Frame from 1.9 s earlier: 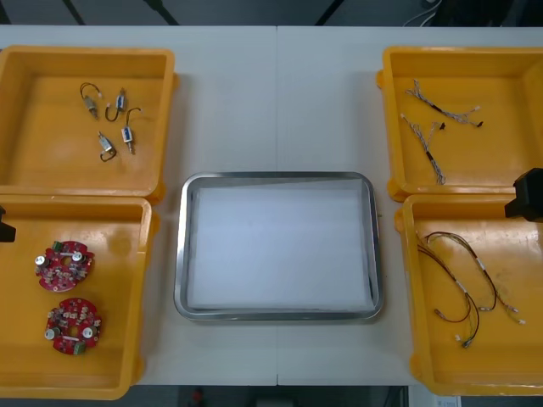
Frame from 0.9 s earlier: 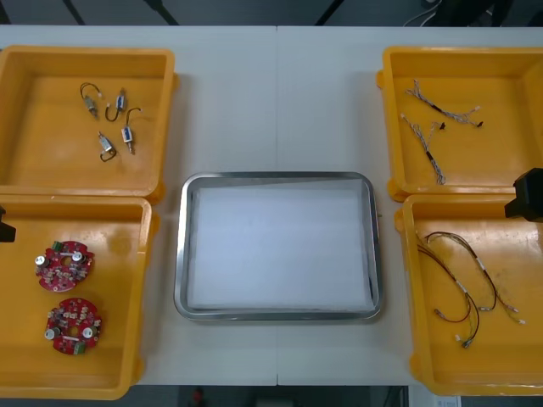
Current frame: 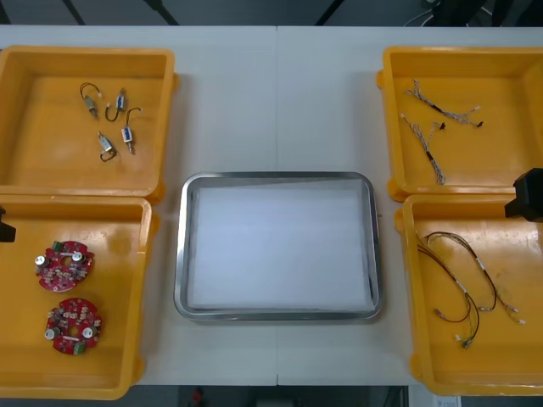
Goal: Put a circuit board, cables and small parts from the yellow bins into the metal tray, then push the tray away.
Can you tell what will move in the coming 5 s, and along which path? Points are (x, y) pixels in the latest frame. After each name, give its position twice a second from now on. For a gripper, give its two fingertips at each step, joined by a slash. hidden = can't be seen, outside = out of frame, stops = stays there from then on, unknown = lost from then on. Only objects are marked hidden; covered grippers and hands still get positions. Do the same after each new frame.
left gripper: (4, 211)/(14, 235) (4, 211)/(14, 235) (4, 211)/(14, 235) (4, 211)/(14, 235) (4, 211)/(14, 235) (2, 212)/(13, 235) (3, 217)/(15, 235) (17, 235)/(28, 252) (18, 236)/(29, 253) (32, 243)/(40, 260) (38, 244)/(45, 260)
right gripper: (507, 211)/(515, 184) (507, 211)/(515, 184) (506, 215)/(515, 188) (506, 220)/(514, 192) (505, 228)/(514, 202) (500, 253)/(510, 232) (490, 266)/(500, 248) (479, 273)/(490, 257) (480, 275)/(490, 260) (473, 276)/(486, 261) (477, 272)/(483, 265)

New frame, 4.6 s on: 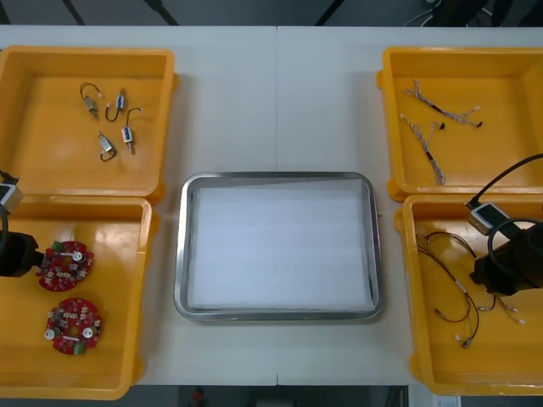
round red circuit board: (64, 265) (64, 265) (64, 265) (63, 265) (61, 264) (54, 261) (30, 238) (9, 205) (19, 203) (67, 212) (129, 223)
red, black and yellow cable: (478, 270) (478, 270) (486, 258) (493, 244) (499, 229) (498, 213) (489, 203) stops
left gripper: (36, 245)/(43, 261) (38, 244)/(46, 260) (44, 248)/(51, 263) (46, 251)/(51, 264) (45, 253)/(49, 263) (39, 252)/(41, 260) (18, 230)/(19, 237) (0, 200)/(0, 206) (6, 197)/(6, 204) (49, 207)/(50, 214) (112, 218)/(114, 226)
right gripper: (472, 276)/(484, 261) (478, 270)/(483, 265) (489, 253)/(493, 248) (500, 240)/(504, 235) (511, 230)/(514, 225) (513, 217)/(517, 212) (504, 207)/(508, 202) stops

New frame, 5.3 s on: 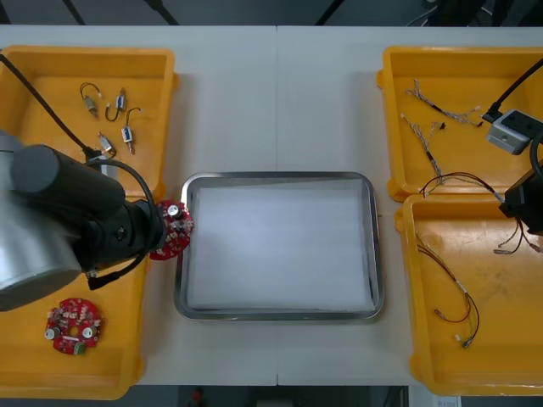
round red circuit board: (164, 230) (195, 249) (214, 259) (222, 267) (225, 274) stops
red, black and yellow cable: (486, 204) (486, 204) (486, 204) (486, 204) (486, 204) (486, 204) (486, 204) (462, 221) (414, 236) (366, 249) (343, 262)
left gripper: (148, 226)/(150, 233) (181, 245)/(182, 252) (200, 256)/(201, 263) (208, 264)/(209, 270) (210, 269)/(213, 277) (209, 259)/(218, 277) (188, 219)/(194, 241) (134, 144)/(127, 169) (87, 106)/(65, 128) (54, 81)/(20, 101) (60, 70)/(26, 89)
right gripper: (501, 209)/(505, 203) (501, 209)/(505, 203) (501, 209)/(505, 203) (501, 209)/(505, 203) (501, 209)/(505, 203) (501, 209)/(505, 203) (501, 209)/(505, 203) (475, 221)/(478, 216) (425, 232)/(428, 227) (377, 242)/(378, 237) (352, 256)/(353, 251)

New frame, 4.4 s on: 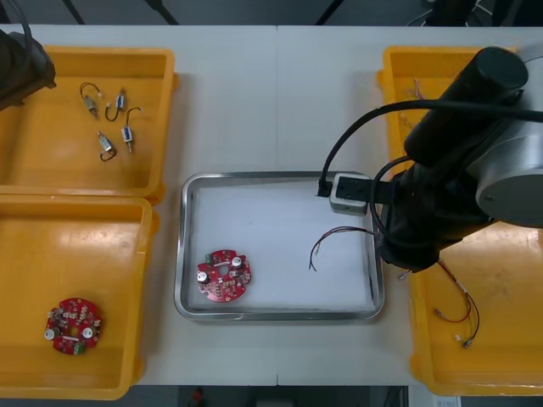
red, black and yellow cable: (371, 247) (348, 259) (324, 272) (310, 278) stops
small brass-coloured solenoid with wire: (90, 101) (90, 101) (90, 101) (90, 101) (90, 101) (90, 101) (90, 101) (90, 101) (90, 101) (81, 100) (61, 95)
left gripper: (53, 83)/(19, 103) (58, 72)/(25, 91) (64, 62)/(30, 79) (74, 63)/(42, 80) (89, 83)/(62, 100) (99, 97)/(75, 113) (101, 100)/(78, 115) (100, 102)/(81, 115) (96, 104)/(84, 111) (85, 104)/(76, 108) (65, 101)/(54, 105)
right gripper: (382, 239)/(384, 234) (357, 253)/(358, 248) (332, 267)/(333, 262) (317, 277)/(318, 268) (316, 281)/(317, 261) (326, 246)/(330, 223) (368, 213)/(372, 189) (426, 199)/(432, 172) (459, 182)/(468, 153) (475, 161)/(483, 130) (470, 141)/(477, 110)

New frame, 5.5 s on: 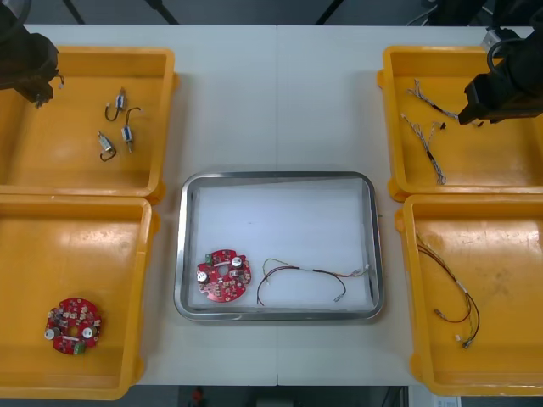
small brass-coloured solenoid with wire: (43, 87) (78, 85) (132, 133) hidden hidden hidden hidden hidden (218, 215) stops
twisted grey-white cable: (444, 108) (444, 108) (444, 108) (444, 108) (444, 108) (446, 109) (448, 110) (462, 113) (483, 119) (485, 123) (483, 127)
left gripper: (47, 95)/(35, 99) (83, 91)/(72, 96) (137, 138)/(126, 142) (184, 182)/(173, 185) (214, 209)/(203, 212) (217, 212)/(206, 215) (221, 216)/(209, 218) (211, 195)/(191, 202) (191, 159)/(158, 174) (154, 133)/(119, 150) (113, 109)/(80, 128)
right gripper: (461, 120)/(467, 92) (460, 103)/(467, 81) (446, 102)/(454, 83) (443, 108)/(452, 91) (442, 113)/(451, 98) (444, 115)/(451, 104) (446, 117)/(451, 110) (463, 121)/(467, 116) (491, 125)/(494, 121) (489, 131)/(495, 123) (480, 137)/(488, 123)

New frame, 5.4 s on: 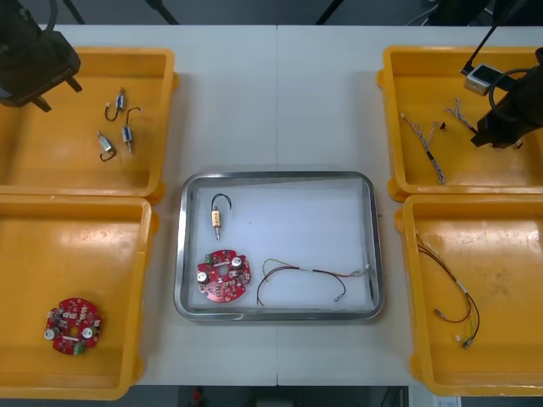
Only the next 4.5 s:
twisted grey-white cable: (480, 130) (480, 130) (480, 130) (478, 132) (478, 123) (480, 107) (475, 94) (443, 95) (387, 135) (328, 180)
small silver solenoid with wire: (106, 147) (106, 147) (106, 147) (106, 147) (106, 147) (106, 147) (106, 147) (103, 148) (76, 128) (46, 103)
left gripper: (80, 90)/(48, 110) (91, 103)/(62, 122) (105, 118)/(78, 135) (114, 127)/(87, 143) (116, 131)/(91, 147) (117, 137)/(94, 152) (116, 141)/(97, 155) (109, 144)/(98, 152) (83, 125)/(73, 131) (53, 101)/(43, 107)
right gripper: (473, 142)/(483, 124) (467, 144)/(477, 125) (462, 146)/(472, 127) (464, 141)/(471, 130) (471, 127)/(474, 122) (476, 110)/(479, 105) (475, 96)/(478, 92) (446, 99)/(449, 95) (391, 138)/(393, 133) (333, 181)/(334, 176)

